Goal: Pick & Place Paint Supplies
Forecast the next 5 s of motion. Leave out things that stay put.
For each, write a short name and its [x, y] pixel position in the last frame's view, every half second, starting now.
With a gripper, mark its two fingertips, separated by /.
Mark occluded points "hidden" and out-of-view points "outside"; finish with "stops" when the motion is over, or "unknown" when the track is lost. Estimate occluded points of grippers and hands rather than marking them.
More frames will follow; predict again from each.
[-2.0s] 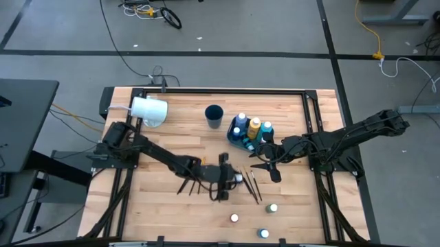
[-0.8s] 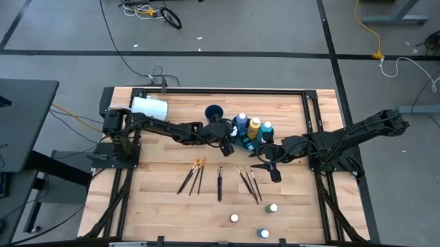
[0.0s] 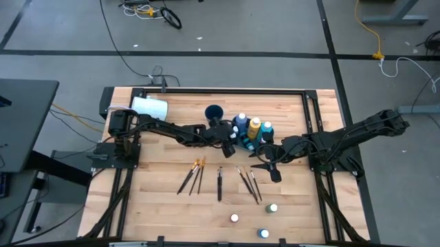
small red paint bottle: [234, 218] [234, 218] [234, 218] [234, 218] [234, 218] [234, 218] [234, 216] [238, 207] [240, 183] [238, 181] [240, 177]
robot's left gripper: [233, 132]/[236, 138] [240, 131]/[243, 140] [247, 171]/[244, 181] [239, 200]/[235, 211] [239, 206]/[234, 220] [241, 213]/[235, 226] [241, 212]/[237, 221] [245, 205]/[243, 211] [247, 177]/[246, 184] [244, 173]/[243, 180] [247, 169]/[247, 176]
robot's right gripper: [251, 166]/[249, 157] [260, 182]/[255, 174] [265, 193]/[258, 185] [261, 188]/[255, 180] [260, 188]/[254, 179] [260, 188]/[254, 179] [259, 187]/[254, 178] [254, 179]/[250, 170] [244, 179]/[240, 169] stops

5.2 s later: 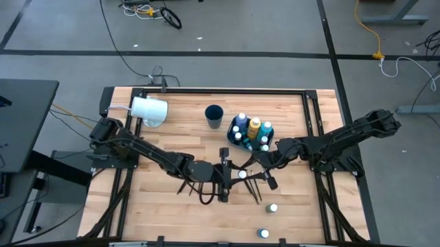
small red paint bottle: [241, 176] [241, 171] [241, 166] [241, 164] [241, 162] [240, 162] [238, 163] [238, 162] [241, 155] [247, 144] [251, 138]
robot's left gripper: [248, 166]/[248, 173] [249, 161]/[250, 172] [236, 164]/[239, 175] [236, 159]/[240, 171] [240, 158]/[243, 170] [240, 162]/[242, 169] [236, 163]/[238, 170] [237, 160]/[238, 168] [236, 151]/[239, 161] stops
robot's right gripper: [244, 180]/[240, 171] [243, 178]/[240, 171] [241, 173]/[239, 165] [239, 169]/[237, 160] [239, 168]/[237, 160] [238, 166]/[237, 157] [238, 166]/[237, 154] [238, 164]/[237, 157] [238, 157]/[238, 150] [244, 137]/[247, 132] [248, 137]/[251, 132]

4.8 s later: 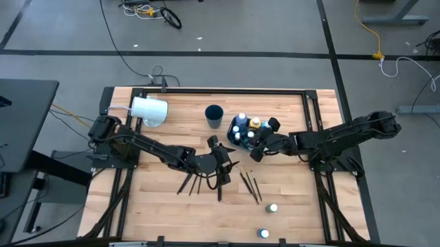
small green paint bottle: [272, 209] [272, 209] [272, 209] [272, 209] [272, 209] [272, 209] [271, 208] [268, 207] [260, 191] [248, 155] [244, 143]
robot's right gripper: [248, 136]/[250, 131] [250, 138]/[253, 133] [250, 137]/[254, 130] [246, 147]/[247, 138] [277, 207]/[269, 201] [276, 213]/[267, 205] [273, 215]/[265, 207] [272, 214]/[266, 209] [253, 193]/[250, 188] [239, 151]/[241, 146] [237, 141]/[240, 137]

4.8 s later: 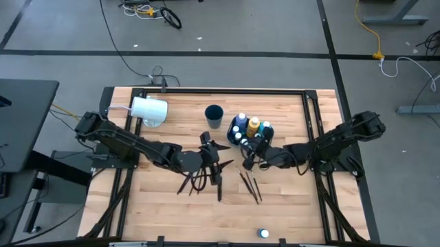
small light blue paint bottle: [263, 233] [263, 233] [263, 233] [263, 233] [263, 233] [263, 233] [263, 233] [263, 233] [263, 233] [264, 233] [258, 215]
robot's right gripper: [239, 142]/[242, 137] [239, 137]/[242, 132] [236, 136]/[239, 131] [236, 139]/[238, 133] [235, 140]/[239, 131] [248, 182]/[244, 173] [270, 229]/[259, 221] [269, 242]/[258, 235] [267, 244]/[257, 237] [265, 241]/[256, 235] [260, 235]/[255, 230]

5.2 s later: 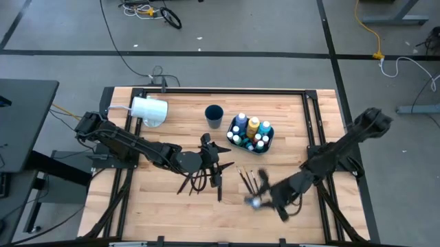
small light blue paint bottle: [253, 202] [266, 141] [269, 136] stops
large yellow paint bottle: [252, 127] [252, 127] [252, 127] [252, 126] [246, 130] [244, 136] stops
robot's right gripper: [252, 208]/[249, 202] [255, 144]/[257, 139] [265, 132]/[269, 128] [266, 129]/[270, 125] [267, 130]/[270, 126] [264, 133]/[267, 129] [265, 133]/[270, 128] [260, 133]/[265, 126] [254, 151]/[255, 142] [242, 165]/[241, 155] [240, 156]/[240, 146]

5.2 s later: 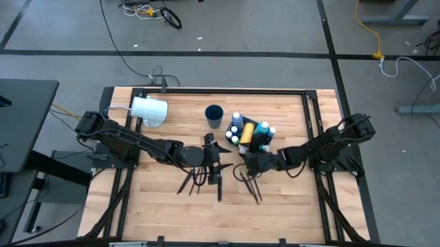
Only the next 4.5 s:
small dark paint bottle: [230, 137] [232, 134] [234, 132] [236, 129] stops
small green paint bottle: [236, 141] [239, 137] [241, 133] stops
small light blue paint bottle: [270, 133] [271, 129] [272, 125] [272, 121] hidden hidden [273, 120] stops
large yellow paint bottle: [246, 137] [248, 132] [250, 126] [252, 120] [252, 119] [252, 117] stops
large blue paint bottle: [237, 122] [239, 119] [240, 117] stops
large turquoise paint bottle: [261, 131] hidden hidden hidden hidden hidden [263, 121] stops
dark blue plastic bin: [249, 137] [250, 134] [252, 131] stops
small blue paint bottle: [234, 132] [236, 129] [237, 125] [238, 122] stops
robot's left gripper: [231, 152]/[233, 164] [231, 152]/[233, 164] [231, 152]/[233, 164] [231, 152]/[233, 164] [231, 151]/[233, 164] [231, 151]/[233, 164] [230, 146]/[232, 158] [226, 138]/[230, 150] stops
robot's right gripper: [239, 152]/[240, 143] [241, 146]/[241, 141] [242, 135]/[243, 131] [247, 115]/[251, 110] [248, 113]/[252, 107] [249, 111]/[254, 104] [246, 107]/[252, 100] [249, 144]/[250, 135] [263, 148]/[264, 140] [263, 138]/[266, 130]

